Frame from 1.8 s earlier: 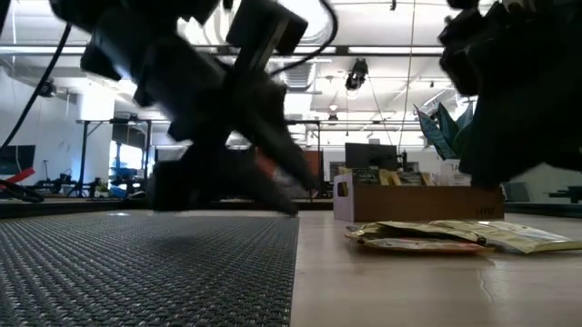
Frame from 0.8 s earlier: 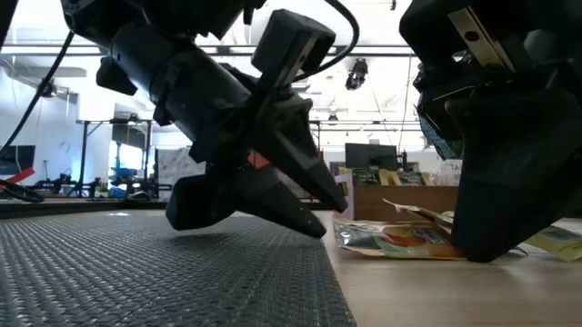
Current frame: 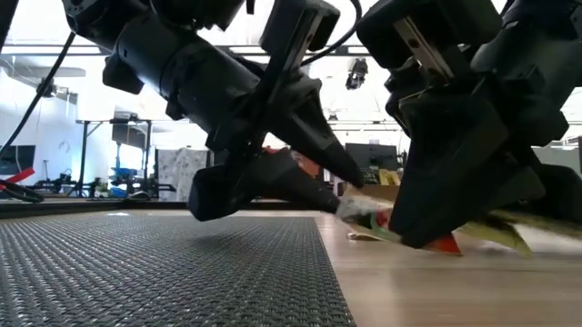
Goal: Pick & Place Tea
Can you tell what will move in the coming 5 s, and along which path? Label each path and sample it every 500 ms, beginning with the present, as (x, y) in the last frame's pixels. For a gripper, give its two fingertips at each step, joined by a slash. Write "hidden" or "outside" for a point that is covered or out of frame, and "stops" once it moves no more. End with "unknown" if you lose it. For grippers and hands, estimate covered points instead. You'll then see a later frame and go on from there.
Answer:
orange tea packet: (400, 224) (406, 223) (421, 191) (434, 131) (409, 92) (401, 133) (414, 173) (416, 185) stops
yellow tea packet: (541, 223) (542, 225) (542, 232) (543, 239) stops
yellow tea packet: (472, 225) (491, 230) (505, 243) (512, 257) stops
robot's left gripper: (344, 209)/(362, 186) (364, 193)/(364, 193) (393, 161)/(393, 161) (402, 93)/(402, 93) (386, 62)/(386, 62) (390, 114)/(390, 114) (407, 148)/(407, 148) (403, 171)/(403, 171) (407, 150)/(414, 148) (397, 72)/(403, 64) (317, 154)/(326, 143)
robot's right gripper: (395, 231)/(404, 239) (392, 226)/(400, 234) (392, 146)/(399, 157) (518, 104)/(523, 111) outside outside outside outside outside outside (511, 149)/(516, 156)

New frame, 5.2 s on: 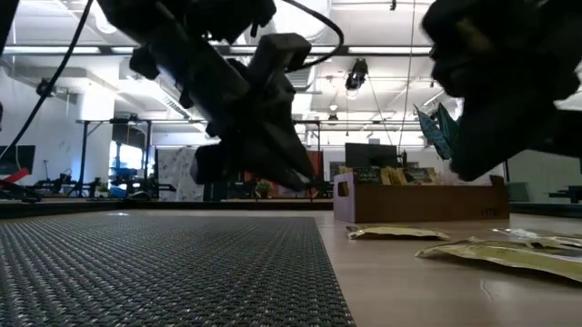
green and yellow tea packet: (397, 233) (391, 231) (386, 228) (376, 227) (380, 223) (382, 222) stops
robot's left gripper: (302, 183)/(312, 173) (315, 201)/(326, 191) (324, 213)/(335, 203) (336, 228)/(347, 218) (330, 223)/(340, 213) (349, 204)/(360, 191) (348, 202)/(358, 188) (328, 201)/(338, 190) (308, 224)/(318, 214) (324, 207)/(334, 195) (327, 204)/(336, 191)
robot's right gripper: (460, 172)/(466, 177) (423, 207)/(429, 212) (414, 232)/(421, 236) (402, 228)/(408, 233) (402, 228)/(409, 233) (401, 228)/(408, 233) (405, 230)/(411, 234) (408, 232)/(415, 236) stops

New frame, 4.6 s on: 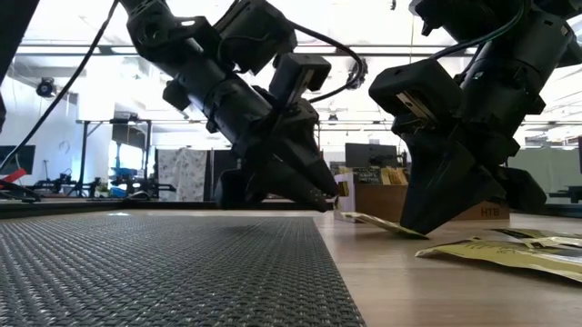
green and yellow tea packet: (385, 224) (384, 225) (384, 225) (386, 225) (387, 227) (389, 223) (390, 221) (392, 214) (393, 204) (391, 199) (380, 216)
dark woven placemat: (169, 266) (169, 266) (169, 266) (169, 266) (175, 266) (179, 266) stops
robot's left gripper: (326, 206)/(336, 193) (327, 203)/(337, 190) (316, 213)/(326, 202) (328, 206)/(338, 194) (321, 229)/(331, 217) (338, 207)/(348, 192) (339, 228)/(349, 213) (345, 223)/(351, 213) (374, 198)/(374, 198) (392, 181)/(392, 181) (359, 219)/(359, 219)
robot's right gripper: (410, 233)/(417, 238) (411, 234)/(418, 238) (411, 234)/(418, 238) (410, 233)/(417, 238) (405, 231)/(412, 235) (406, 231)/(412, 235) (406, 231)/(412, 235) (406, 231)/(412, 236) (400, 232)/(407, 237) (400, 221)/(407, 226) (408, 210)/(415, 215)

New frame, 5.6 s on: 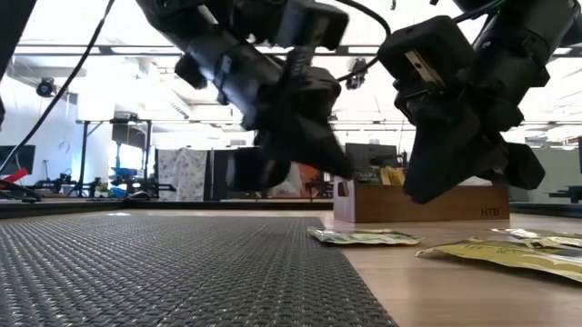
green and yellow tea packet: (366, 237) (366, 237) (375, 237) (384, 237) (387, 237) (383, 236) (382, 236) (384, 236) (386, 236) (398, 212) (426, 151)
robot's left gripper: (353, 171)/(353, 171) (323, 215)/(323, 215) (342, 246)/(342, 246) (338, 250)/(338, 250) (343, 246)/(343, 246) (357, 173)/(357, 173) (345, 230)/(345, 230) (341, 245)/(341, 245) (347, 242)/(348, 242) (353, 197)/(353, 197) (359, 107)/(359, 107)
robot's right gripper: (408, 195)/(414, 201) (400, 218)/(420, 235) (387, 224)/(414, 247) (410, 230)/(423, 240) (416, 236)/(416, 236) (428, 164)/(428, 164) (428, 205)/(438, 217) (423, 223)/(445, 246) (407, 231)/(420, 243) (416, 232)/(416, 232) (446, 138)/(446, 138)

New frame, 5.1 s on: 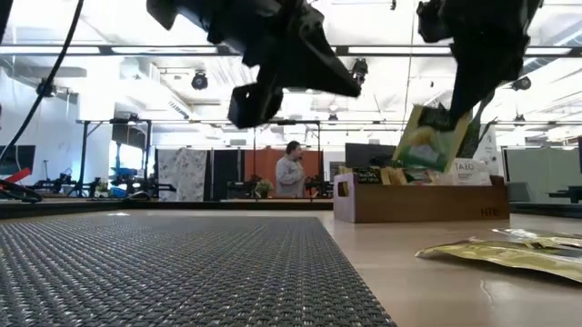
green and yellow tea packet: (431, 139) (406, 138) (384, 141) (378, 161) (373, 174) (375, 182) stops
robot's left gripper: (358, 93)/(359, 93) (351, 52)/(351, 52) (331, 64)/(331, 64) (324, 74)/(324, 74) (320, 81)/(320, 81) (318, 84)/(318, 84) (318, 85)/(318, 85) (318, 85)/(318, 85) (317, 86)/(317, 86) (317, 89)/(317, 89) (322, 72)/(322, 72)
robot's right gripper: (452, 121)/(452, 121) (430, 93)/(430, 93) (397, 126)/(397, 126) (390, 150)/(390, 150) (383, 157)/(383, 157) (381, 168)/(381, 168) (377, 163)/(377, 163) (385, 159)/(383, 159) (379, 147)/(371, 150) (424, 122)/(423, 130) (525, 116)/(518, 134)

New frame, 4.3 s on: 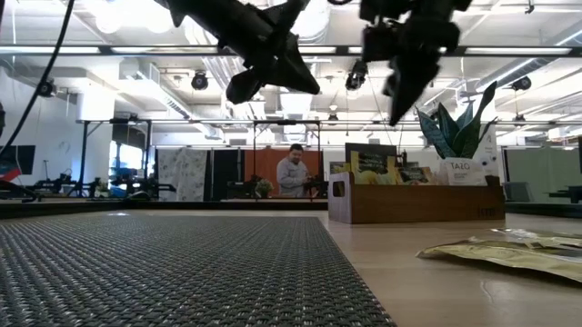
yellow tea packet: (546, 240) (546, 240) (547, 241) (551, 243) (555, 245) (558, 242) (553, 234) (535, 227) (527, 229) (514, 223) (499, 208)
yellow tea packet: (512, 257) (512, 257) (512, 258) (512, 259) (513, 260) (520, 259) (525, 258) (525, 258) (525, 258) (512, 259) (509, 260)
robot's left gripper: (317, 89)/(317, 89) (316, 91)/(316, 91) (325, 30)/(325, 30) (339, 57)/(339, 57) (439, 132)/(439, 132) (457, 137)/(457, 137) (443, 156)/(444, 154) (428, 230)/(451, 210) (449, 220)/(472, 196) (467, 224)/(491, 199) (471, 198)/(472, 197)
robot's right gripper: (392, 119)/(388, 125) (478, 123)/(476, 137) (560, 107)/(546, 127) (559, 141)/(548, 161) outside outside outside outside outside (537, 246)/(539, 253) (531, 223)/(531, 232)

